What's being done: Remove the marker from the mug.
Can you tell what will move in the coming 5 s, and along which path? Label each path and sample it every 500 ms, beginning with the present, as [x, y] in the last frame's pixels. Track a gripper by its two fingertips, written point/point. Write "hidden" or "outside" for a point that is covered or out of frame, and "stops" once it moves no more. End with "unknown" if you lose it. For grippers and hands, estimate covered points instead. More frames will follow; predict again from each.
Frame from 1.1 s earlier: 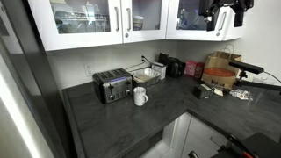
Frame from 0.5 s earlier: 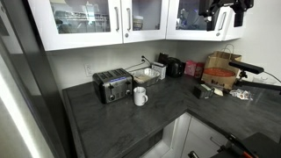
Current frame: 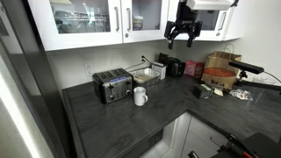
gripper: [187, 46]/[171, 48] [162, 71]/[149, 72] [162, 70]/[148, 71] [152, 76]/[140, 78] [147, 78]/[137, 81] [143, 87]/[138, 88] [141, 88]/[137, 89] [141, 90]/[136, 90] [139, 90]/[137, 90] stops

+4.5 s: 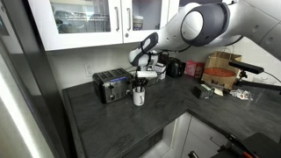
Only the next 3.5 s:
marker with orange cap: [139, 94] [140, 90] [141, 86] [142, 82] [153, 88] [163, 94] [162, 100] [162, 101]
gripper: [141, 91]/[136, 91] [139, 92]/[137, 92] [138, 87]/[136, 87] [144, 80]/[141, 79] [152, 76]/[149, 75] [167, 86]/[164, 86] [165, 98]/[162, 97] [163, 96]/[159, 95]

